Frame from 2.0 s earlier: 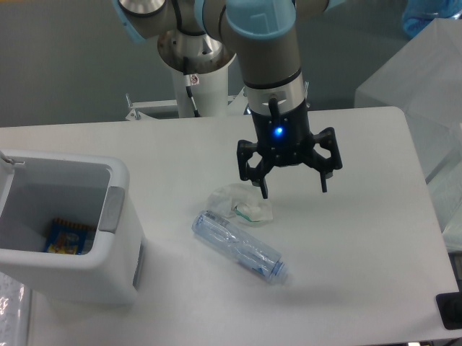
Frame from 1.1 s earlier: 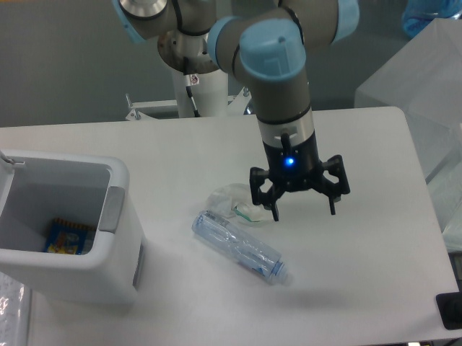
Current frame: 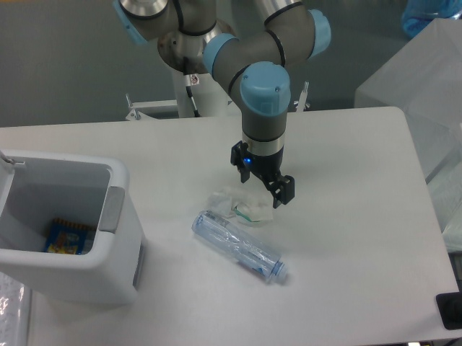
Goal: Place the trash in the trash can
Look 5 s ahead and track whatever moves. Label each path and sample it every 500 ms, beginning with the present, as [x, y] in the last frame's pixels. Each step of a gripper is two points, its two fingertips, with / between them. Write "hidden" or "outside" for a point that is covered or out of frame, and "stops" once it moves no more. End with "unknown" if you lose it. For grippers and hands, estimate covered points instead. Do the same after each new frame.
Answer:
crumpled white plastic wrapper with green stripe: [240, 204] [240, 204] [240, 204] [239, 208] [238, 215] [250, 216] [265, 199] [239, 192] [167, 179] [74, 183] [37, 198]
gripper: [274, 205]/[245, 182] [268, 196]/[248, 168] [264, 199]/[243, 172] [258, 199]/[248, 189] [256, 198]/[256, 198] [266, 194]/[266, 194] [276, 172]/[276, 172] [251, 158]/[251, 158] [180, 135]/[180, 135] [87, 146]/[87, 146] [52, 165]/[52, 165]

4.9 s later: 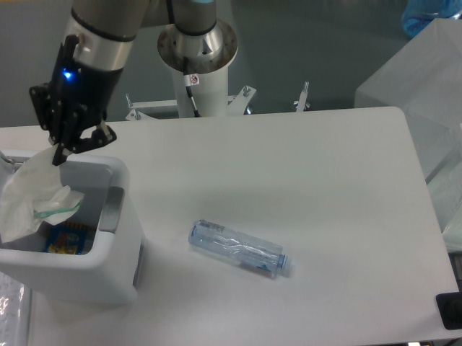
crumpled white plastic wrapper with green stripe: [36, 197] [40, 203] [43, 211] [72, 229] [76, 228] stops
gripper: [56, 162]/[56, 162] [57, 168]/[57, 168] [67, 178]/[56, 169] [84, 187]/[39, 155] [153, 189]/[99, 167] [261, 184]/[216, 185] [292, 215]/[261, 234] [294, 235]/[268, 260] [290, 247]/[266, 274] [288, 246]/[266, 274] [281, 247]/[259, 275]

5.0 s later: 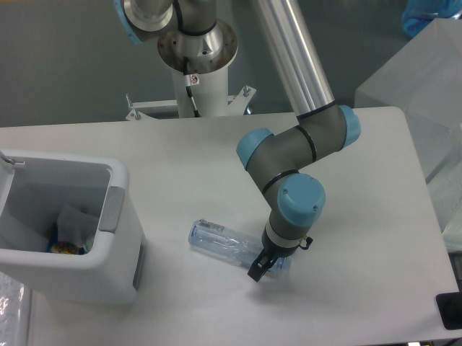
clear plastic water bottle: [239, 248] [239, 248] [241, 246] [243, 243] [244, 242] [248, 241] [273, 255] [260, 258] [148, 213] [67, 201] [38, 205]
gripper: [281, 247]/[259, 275] [278, 248]/[258, 273] [276, 248]/[256, 273] [274, 250]/[256, 271] [274, 252]/[258, 271] [275, 252]/[259, 270] [308, 259]/[287, 279] [304, 268]/[261, 284] [183, 212]/[124, 218] [82, 211]/[23, 210] [63, 219]/[11, 217]

